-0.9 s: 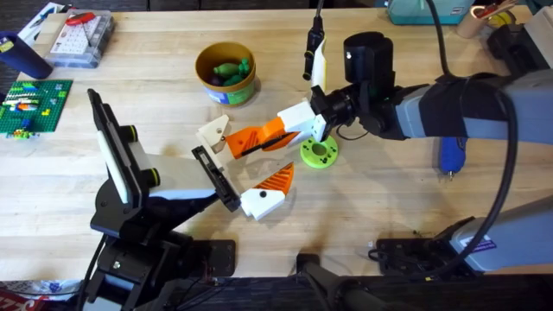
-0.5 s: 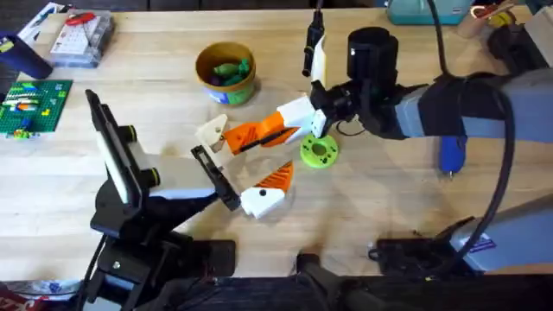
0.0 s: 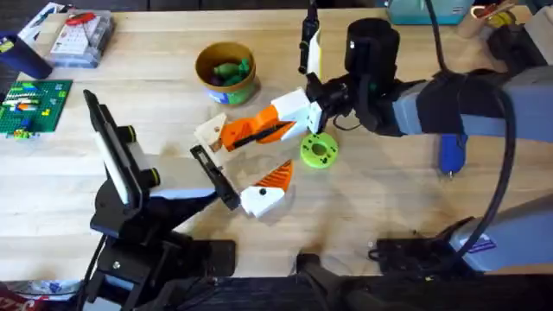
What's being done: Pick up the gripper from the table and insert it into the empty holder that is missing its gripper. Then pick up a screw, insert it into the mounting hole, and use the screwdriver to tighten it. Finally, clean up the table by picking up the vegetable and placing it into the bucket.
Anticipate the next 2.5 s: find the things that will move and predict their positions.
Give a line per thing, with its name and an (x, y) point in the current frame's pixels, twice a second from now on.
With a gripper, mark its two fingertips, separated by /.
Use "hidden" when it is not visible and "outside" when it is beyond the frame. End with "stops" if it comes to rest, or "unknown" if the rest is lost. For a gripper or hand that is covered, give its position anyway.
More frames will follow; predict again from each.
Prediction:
orange ribbed gripper finger: (241, 134) (236, 130) (226, 126) stops
left gripper: (292, 159)/(224, 120) (291, 157)/(223, 120) (285, 149)/(216, 117) (283, 146)/(213, 116) (283, 146)/(213, 116) (286, 149)/(216, 117)
right gripper: (232, 143)/(236, 147) (226, 141)/(230, 145) (212, 138)/(215, 143) stops

